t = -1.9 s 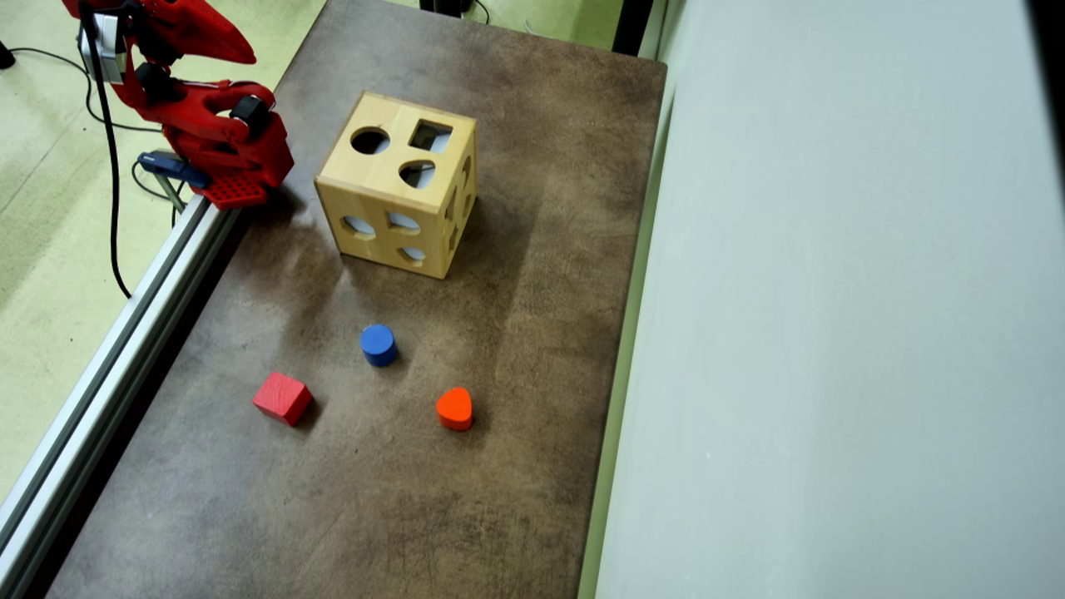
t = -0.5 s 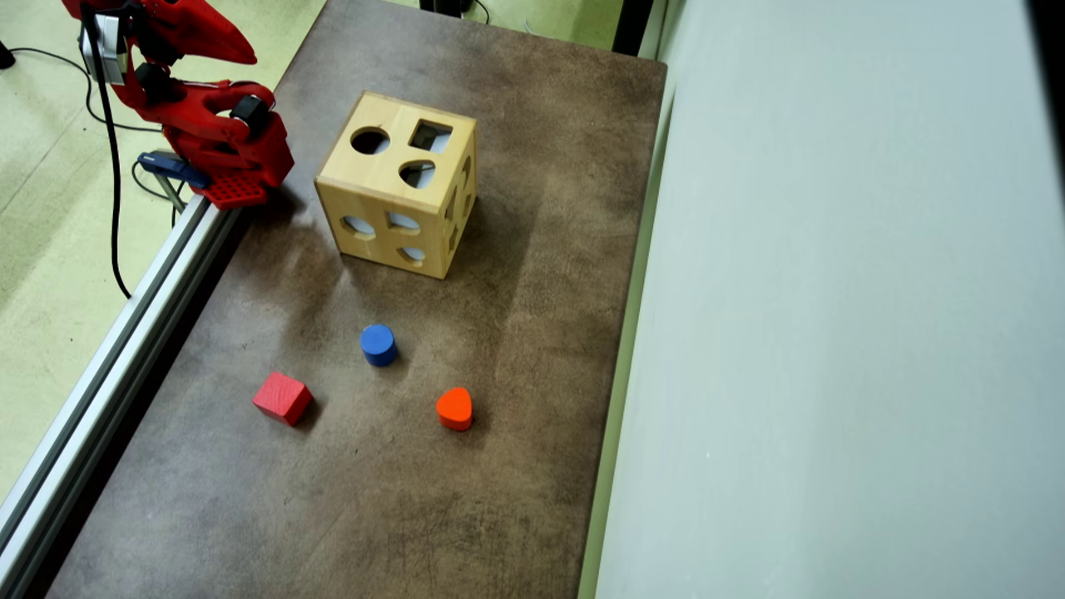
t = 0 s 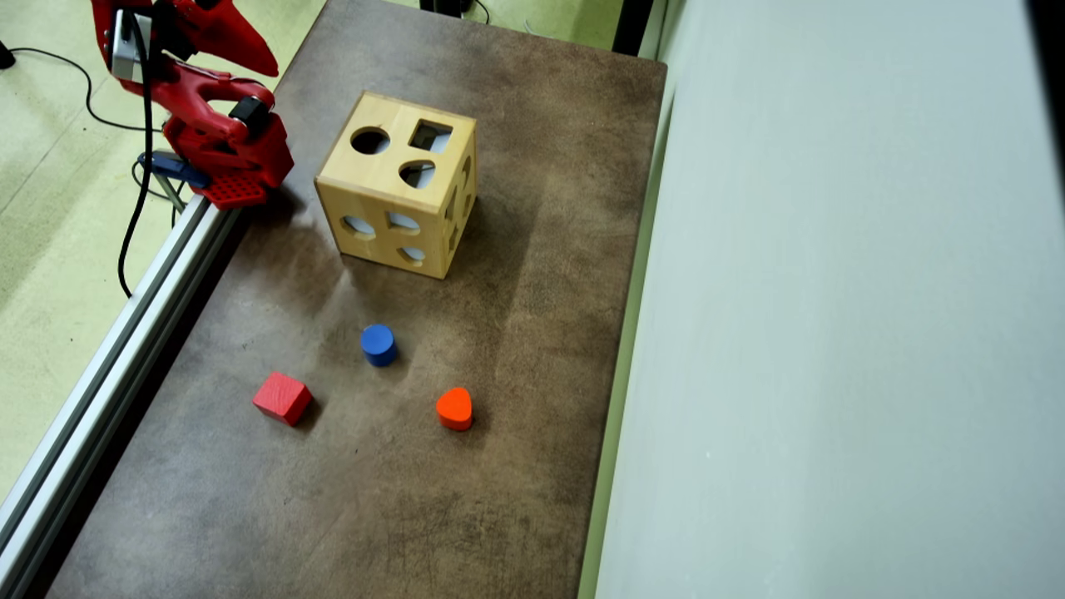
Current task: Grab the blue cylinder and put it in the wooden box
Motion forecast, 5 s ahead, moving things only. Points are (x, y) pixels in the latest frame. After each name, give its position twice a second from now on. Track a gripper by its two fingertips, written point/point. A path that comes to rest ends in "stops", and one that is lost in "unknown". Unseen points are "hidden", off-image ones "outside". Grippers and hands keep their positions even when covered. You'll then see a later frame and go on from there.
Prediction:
gripper: (287, 75)/(287, 75) (296, 180)/(296, 180) (297, 286)/(297, 286) (309, 306)/(309, 305) (331, 301)/(307, 283) (354, 325)/(329, 309) (355, 326)/(328, 312) (355, 330)/(321, 311) (357, 339)/(323, 320) (360, 346)/(327, 326) (374, 338)/(339, 321)

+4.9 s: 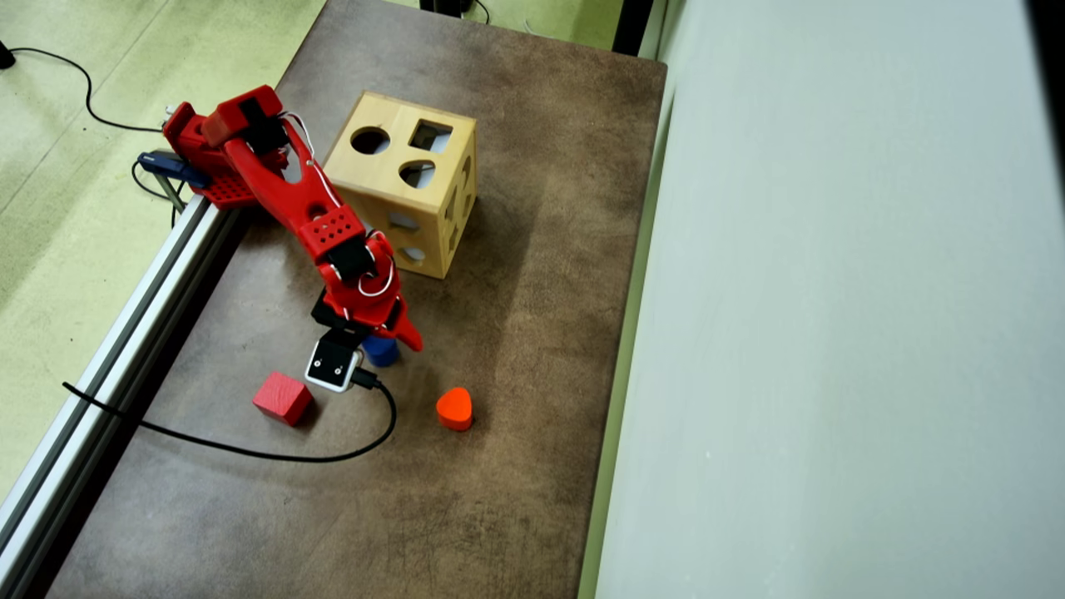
blue cylinder: (381, 346) (383, 346) (383, 346) (383, 346) (379, 345) (374, 343) (374, 343) (374, 343) (373, 344) (367, 329) (358, 274)
gripper: (372, 339)/(337, 322) (372, 338)/(337, 320) (362, 344)/(328, 324) (363, 343)/(329, 324) (363, 344)/(329, 325) (363, 344)/(342, 332) (363, 344)/(344, 333) (362, 344)/(343, 333) (363, 345)/(345, 334) (365, 342)/(346, 330) (346, 291)/(328, 280)

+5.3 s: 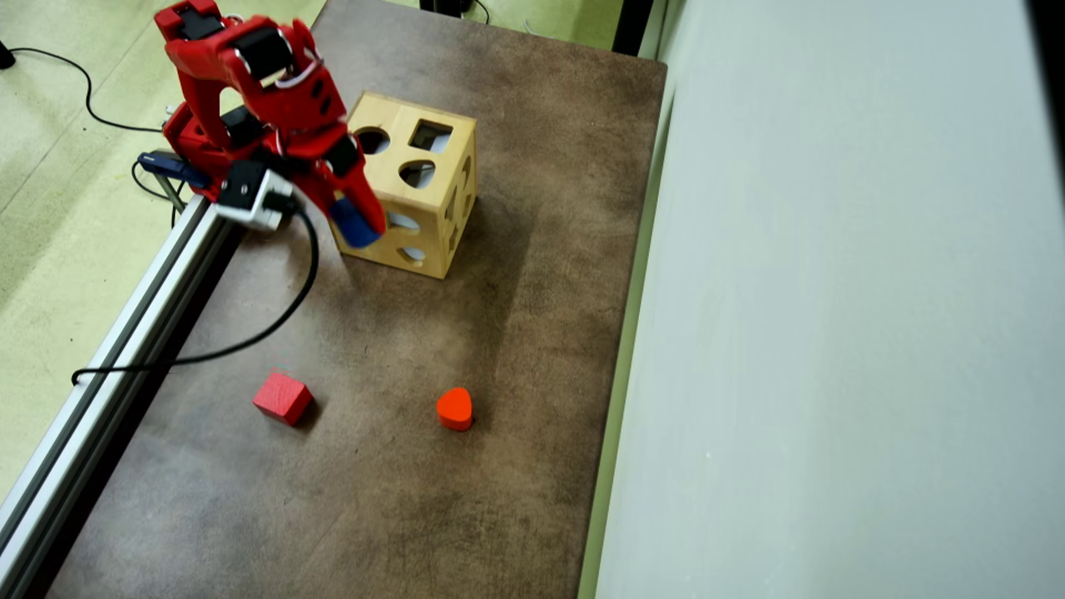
blue cylinder: (356, 221) (373, 131) (367, 129) (369, 120) (376, 106) (378, 110) (381, 116) (388, 118) (381, 124) (370, 118) (358, 128)
gripper: (353, 234)/(334, 228) (370, 145)/(348, 147) (364, 130)/(341, 131) (364, 126)/(341, 126) (369, 113)/(346, 112) (371, 120)/(348, 119) (371, 121)/(347, 119) (379, 121)/(355, 119) (366, 127)/(342, 124) (358, 121)/(334, 119) (349, 132)/(326, 129)

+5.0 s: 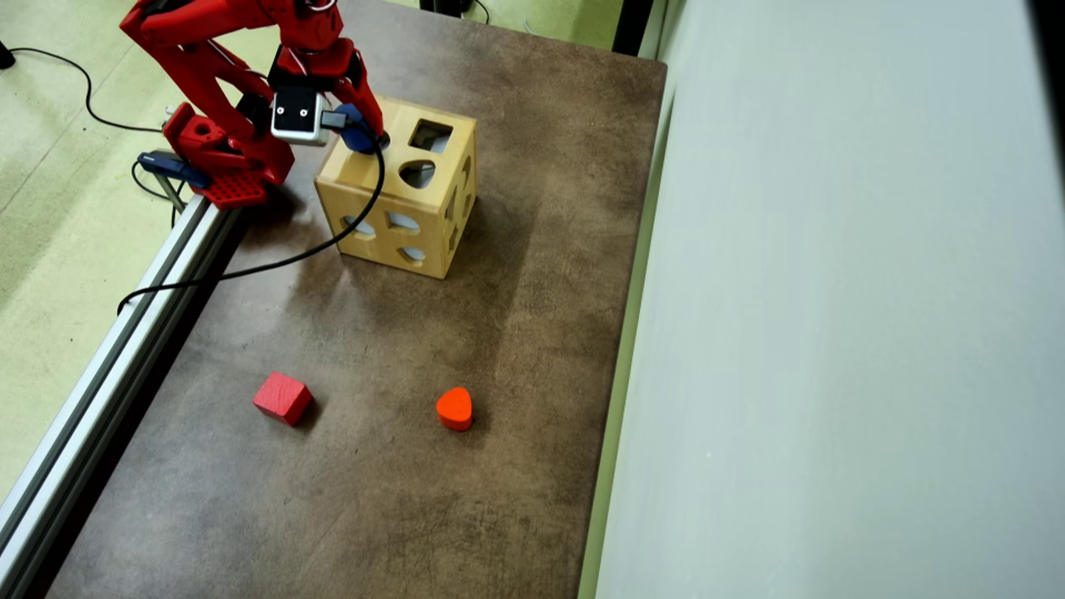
gripper: (349, 132)/(326, 129) (351, 128)/(328, 125) (350, 133)/(327, 129) (350, 133)/(327, 129) (353, 131)/(330, 127) (354, 134)/(330, 129) (356, 132)/(332, 128) (355, 134)/(331, 129) (352, 135)/(303, 125) (349, 133)/(297, 123) (344, 139)/(325, 135)

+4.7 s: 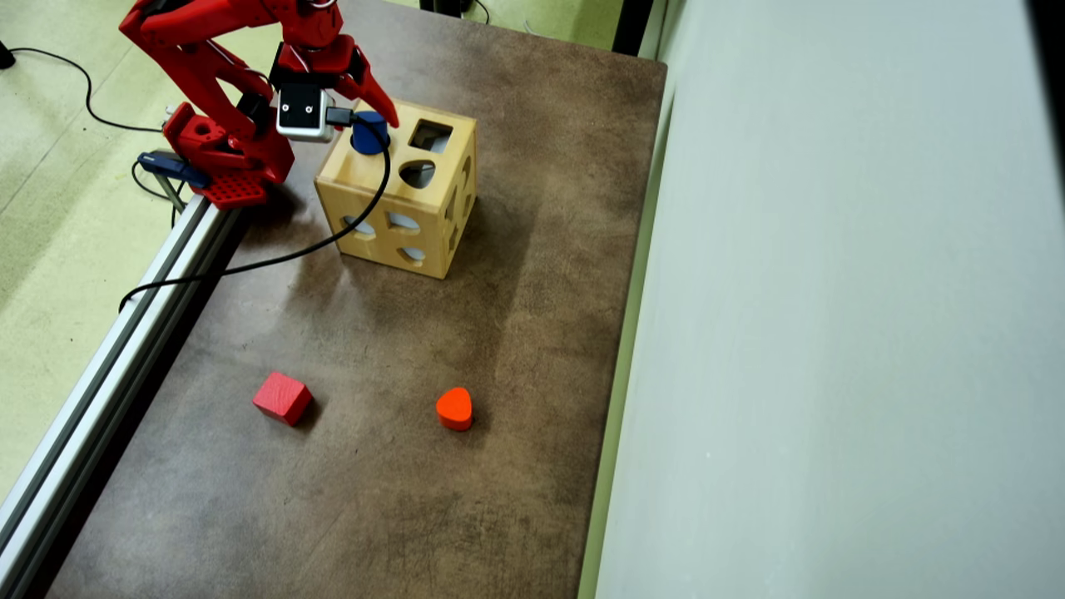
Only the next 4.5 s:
gripper: (349, 129)/(309, 123) (340, 146)/(322, 140) (347, 145)/(343, 144) (349, 140)/(346, 139) (353, 143)/(349, 142) (358, 140)/(355, 139) (368, 152)/(364, 151) (369, 152)/(366, 151) (364, 123)/(361, 123) (307, 85)/(306, 86)

